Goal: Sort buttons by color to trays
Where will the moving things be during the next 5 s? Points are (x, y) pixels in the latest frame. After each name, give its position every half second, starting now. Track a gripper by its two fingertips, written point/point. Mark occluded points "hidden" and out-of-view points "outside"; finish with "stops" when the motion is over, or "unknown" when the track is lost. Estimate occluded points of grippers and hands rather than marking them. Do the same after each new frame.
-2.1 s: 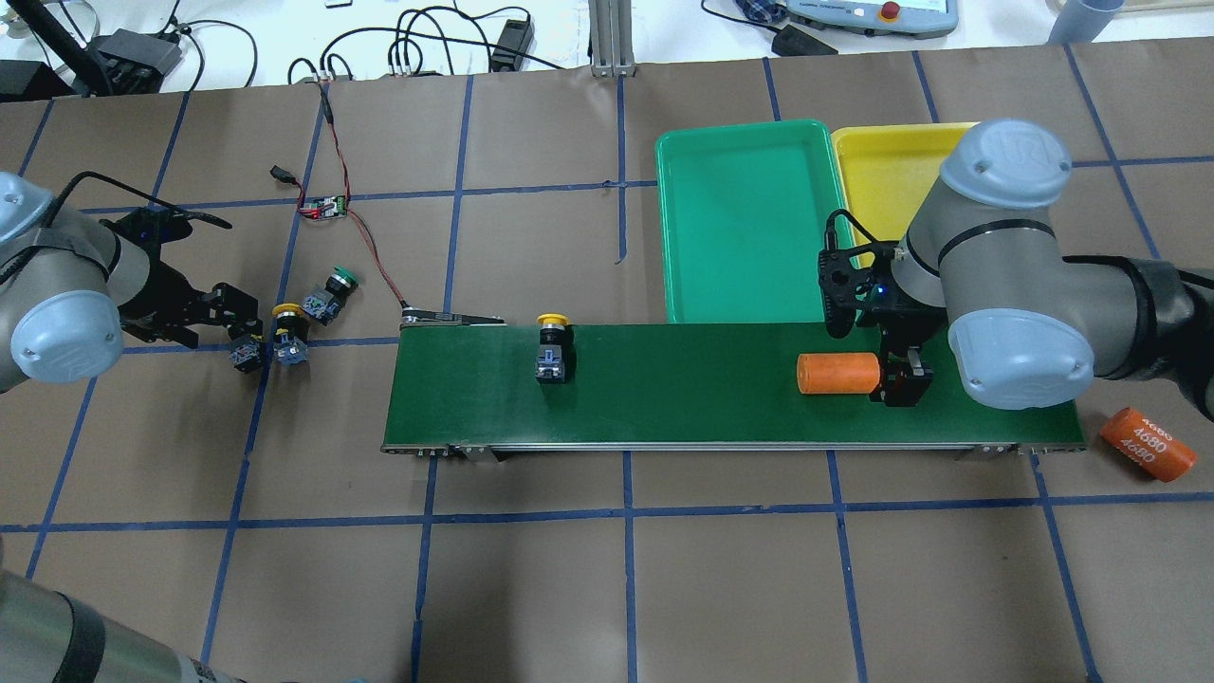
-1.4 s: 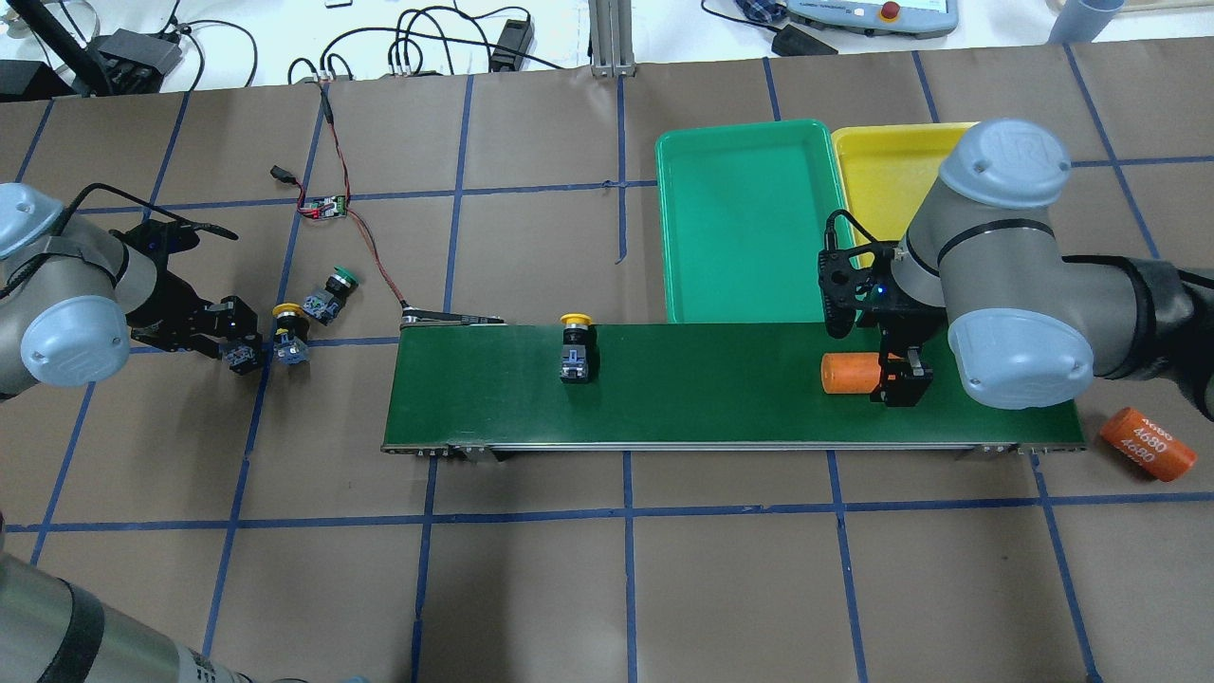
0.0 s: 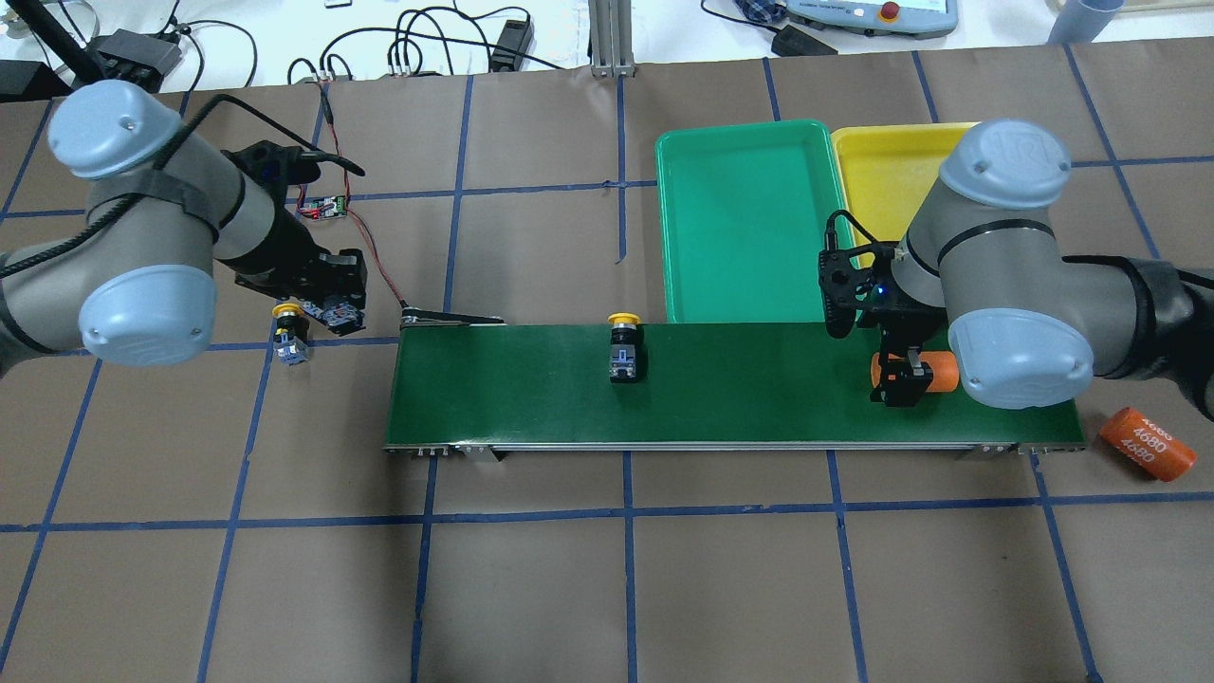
yellow-capped push button: (624, 349) (642, 349) (659, 349) (677, 349) (695, 348) (712, 347) (729, 347) (746, 347) (763, 347) (781, 347) (800, 347)
green-capped push button: (340, 307) (372, 327) (405, 347) (426, 360) (442, 362) (460, 362) (476, 362) (493, 362) (510, 362) (528, 362) (546, 361)
yellow-capped push button: (288, 334) hidden hidden hidden hidden (288, 334) (288, 334) (288, 334) (288, 334) (298, 328) (311, 318)
plain orange cylinder: (914, 372) (932, 372) (951, 372) (970, 372) (989, 372) (1007, 372) (1025, 372) (1045, 372) (1065, 372) hidden hidden
robot's left gripper: (332, 308)/(362, 306) (389, 357)/(419, 358) (406, 354)/(434, 356) (417, 361)/(444, 363) (398, 355)/(456, 361) (318, 310)/(388, 314) (218, 333)/(288, 326) (227, 350)/(291, 343) (246, 360)/(303, 354) (269, 359)/(291, 356) (265, 341)/(288, 339)
robot's right gripper: (877, 395)/(866, 327) (876, 393)/(865, 326) (876, 392)/(865, 325) (880, 392)/(869, 325) (889, 391)/(879, 324) (896, 387)/(893, 321) (884, 372)/(913, 316) (869, 345)/(935, 319) (862, 320)/(940, 321) (857, 324)/(934, 329) (840, 325)/(917, 329)

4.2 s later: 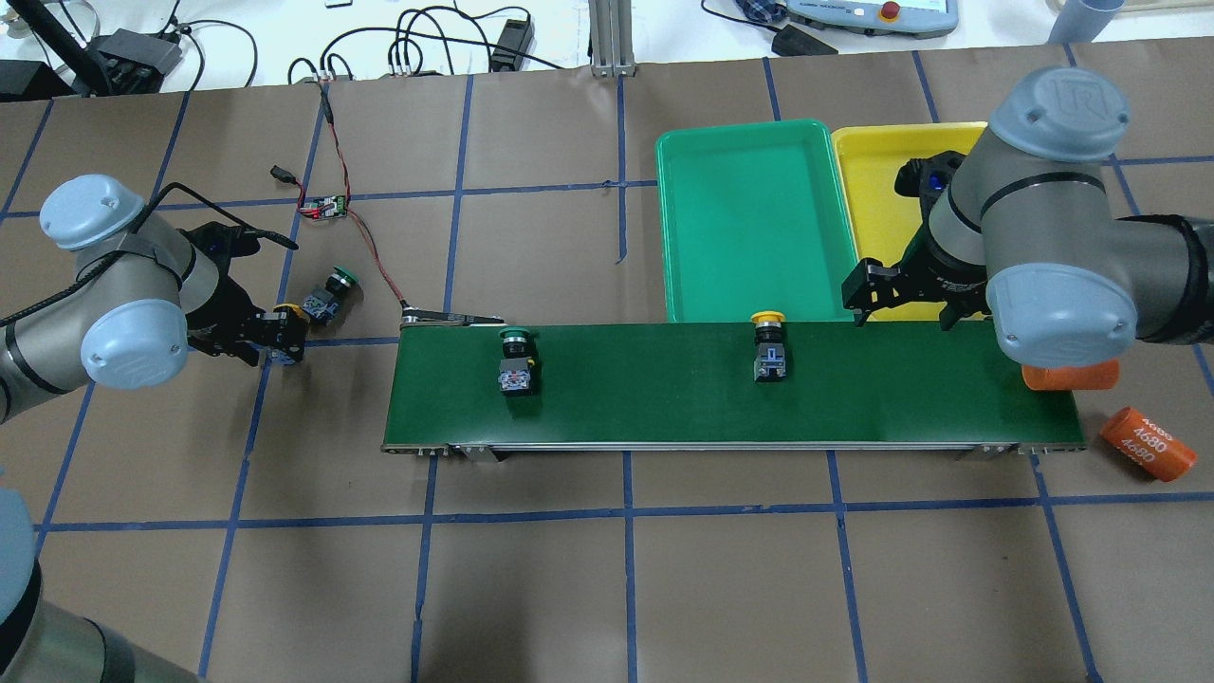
yellow-capped push button: (768, 347) (787, 347) (806, 347) (824, 347) (832, 348) (852, 316) (900, 271) (970, 241) (972, 268) (968, 268) hidden
green-capped push button: (516, 362) (534, 362) (552, 361) (570, 361) (588, 360) (605, 360) (622, 360) (639, 360) (659, 360) (677, 360) (695, 360)
yellow-capped push button: (288, 334) (302, 325) (316, 315) (329, 306) (379, 328) (408, 349) (424, 363) (447, 367) (466, 368) (483, 368) (501, 368)
plain orange cylinder: (1072, 372) hidden hidden hidden (1138, 349) (1141, 356) stops
robot's left gripper: (258, 362)/(299, 357) (268, 352)/(290, 350) (269, 335)/(293, 333) (318, 334)/(344, 332) (375, 353)/(401, 352) (399, 384)/(424, 384) (404, 389)/(433, 389) (371, 362)/(439, 362) (284, 300)/(360, 296) (246, 278)/(312, 285) (262, 286)/(320, 299)
robot's right gripper: (860, 318)/(939, 322) (855, 325)/(933, 330) (830, 328)/(907, 331) (801, 344)/(876, 344) (798, 355)/(860, 355) (835, 343)/(862, 342) (884, 255)/(911, 255) (964, 239)/(990, 238) (972, 247)/(1015, 245) (962, 252)/(1032, 248) (931, 297)/(1003, 293)

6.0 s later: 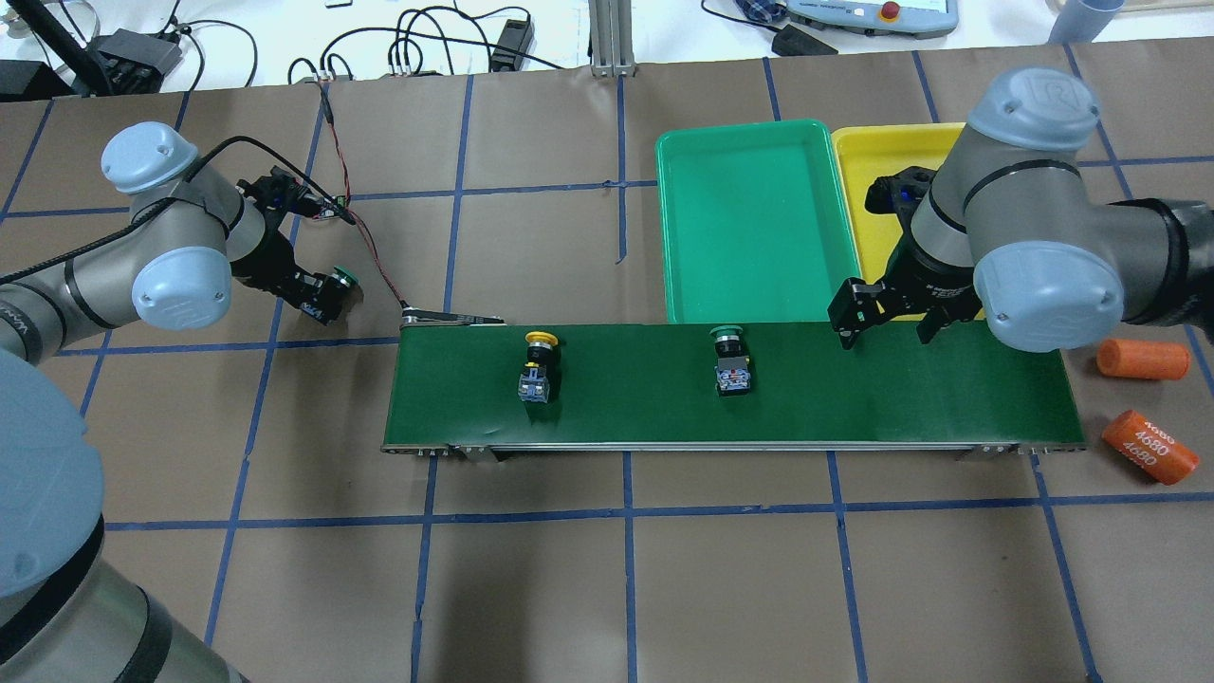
green-capped push button: (730, 360) (749, 360) (767, 360) (784, 360) (803, 360) (821, 360) (836, 360) (845, 356) (837, 283) (830, 207) (801, 219)
yellow-capped push button: (537, 368) (554, 368) (572, 368) (591, 368) (608, 368) (625, 368) (640, 368) (658, 366) (677, 366) (694, 366) (711, 366)
green-capped push button: (330, 296) (322, 282) (336, 298) (354, 318) (377, 331) (396, 341) (404, 346) (413, 359) (434, 362) (453, 362) (468, 362)
robot's left gripper: (298, 304)/(337, 315) (303, 301)/(326, 307) (296, 288)/(325, 288) (342, 341)/(374, 337) (374, 374)/(405, 369) (385, 365)/(416, 362) (392, 373)/(422, 369) (394, 381)/(426, 376) (361, 366)/(431, 357) (297, 323)/(377, 319) (272, 307)/(355, 303)
robot's right gripper: (848, 340)/(919, 336) (839, 346)/(909, 344) (836, 351)/(907, 351) (836, 352)/(906, 352) (832, 350)/(903, 349) (808, 343)/(880, 339) (808, 352)/(874, 347) (829, 356)/(860, 353) (823, 284)/(854, 282) (816, 199)/(846, 196) (803, 185)/(858, 183)

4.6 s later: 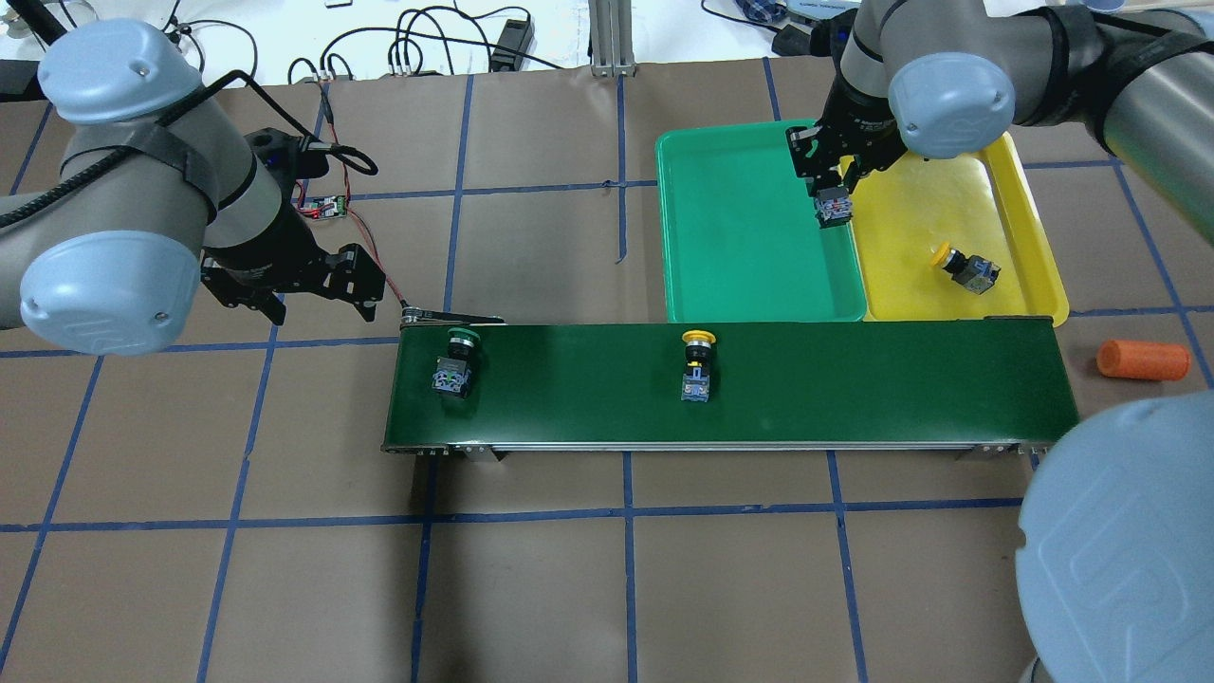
green-capped push button: (829, 195) (796, 223) stops
yellow-capped push button: (696, 366) (713, 366) (729, 366) (745, 366) (762, 366) (780, 366) (798, 366) (816, 365) (834, 364) (853, 364) (872, 364)
green-capped push button: (455, 362) (471, 362) (488, 362) (503, 362) (519, 362) (536, 362) (553, 362) (571, 362) (589, 361) (606, 360) (624, 360)
robot's left gripper: (288, 321)/(370, 317) (270, 307)/(353, 302) (264, 325)/(349, 319) (264, 338)/(352, 326) (258, 335)/(346, 324) (198, 256)/(295, 249) (208, 253)/(303, 246) (229, 257)/(325, 247) (232, 265)/(331, 253) (200, 307)/(305, 300) (211, 310)/(314, 302)
robot's right gripper: (815, 191)/(845, 189) (799, 185)/(864, 183) (817, 230)/(889, 221) (886, 282)/(952, 269) (912, 332)/(976, 322) (919, 336)/(997, 323) (916, 331)/(995, 322) (899, 325)/(978, 324) (873, 331)/(951, 333) (844, 344)/(916, 347) (832, 352)/(900, 355)

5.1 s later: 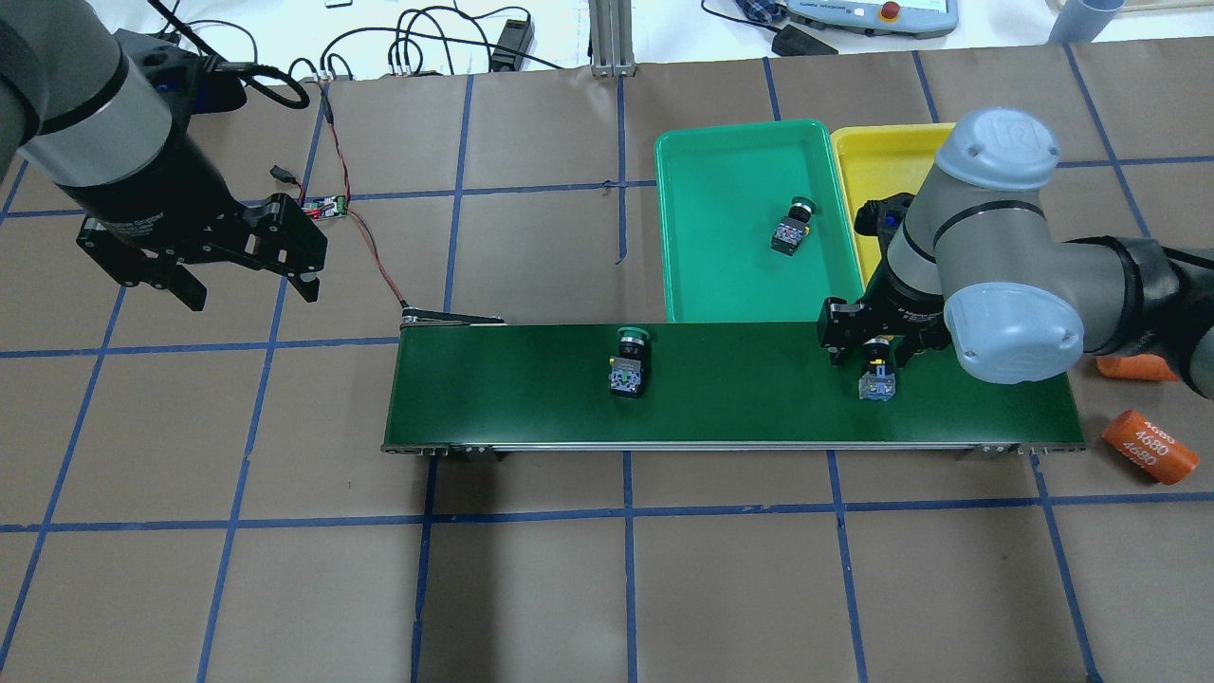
yellow-capped push button: (876, 364) (880, 352) (890, 279) (891, 217) (898, 237) stops
green-capped push button: (628, 360) (646, 360) (663, 360) (682, 360) (701, 360) (719, 360) (736, 360) (753, 360) (769, 360) (787, 360) (805, 360)
robot's right gripper: (834, 355)/(898, 358) (860, 354)/(886, 354) (873, 272)/(899, 271) (874, 213)/(898, 211) (872, 216)/(930, 210) (868, 249)/(939, 244) (854, 315)/(924, 313) (855, 337)/(926, 334) (854, 337)/(926, 335) (850, 334)/(923, 335) (844, 329)/(917, 335)

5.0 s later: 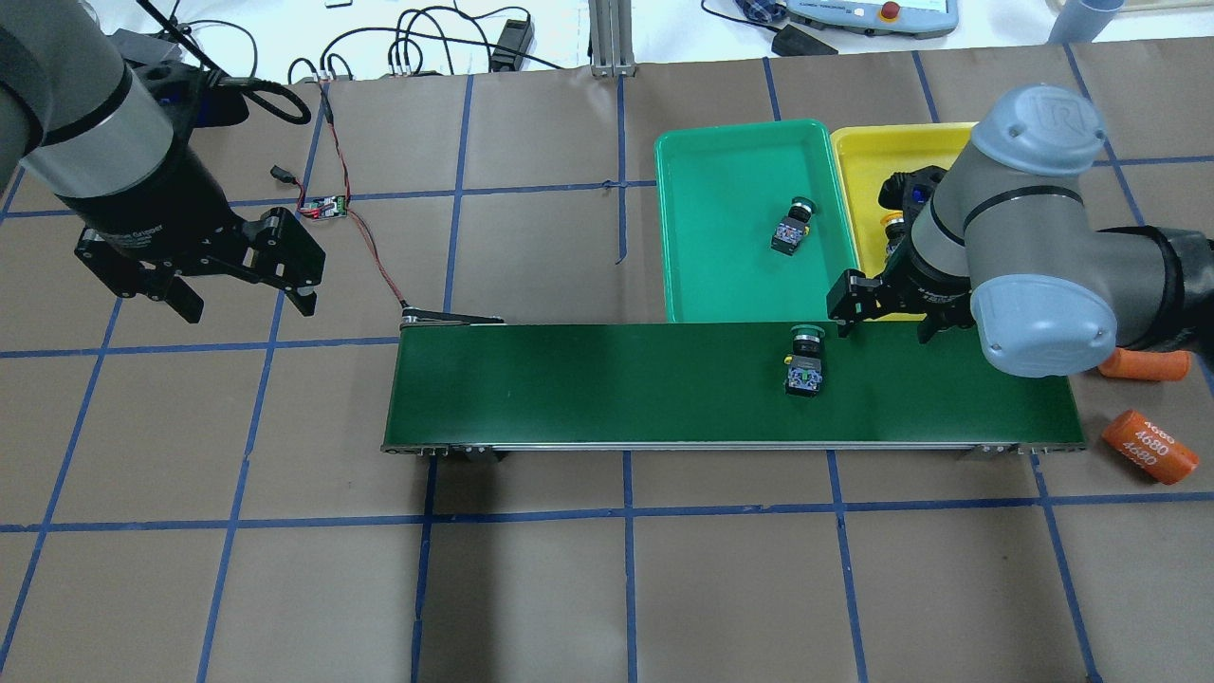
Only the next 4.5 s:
green-capped push button: (804, 360) (822, 360) (839, 360) (857, 360) (857, 325) (840, 299) (820, 275) (806, 260) stops
robot's right gripper: (844, 329)/(917, 335) (825, 334)/(898, 342) (819, 342)/(891, 350) (821, 337)/(882, 343) (836, 299)/(869, 302) (811, 208)/(843, 211) (807, 191)/(840, 193) (801, 212)/(872, 216) (828, 255)/(896, 248) (861, 230)/(949, 225)

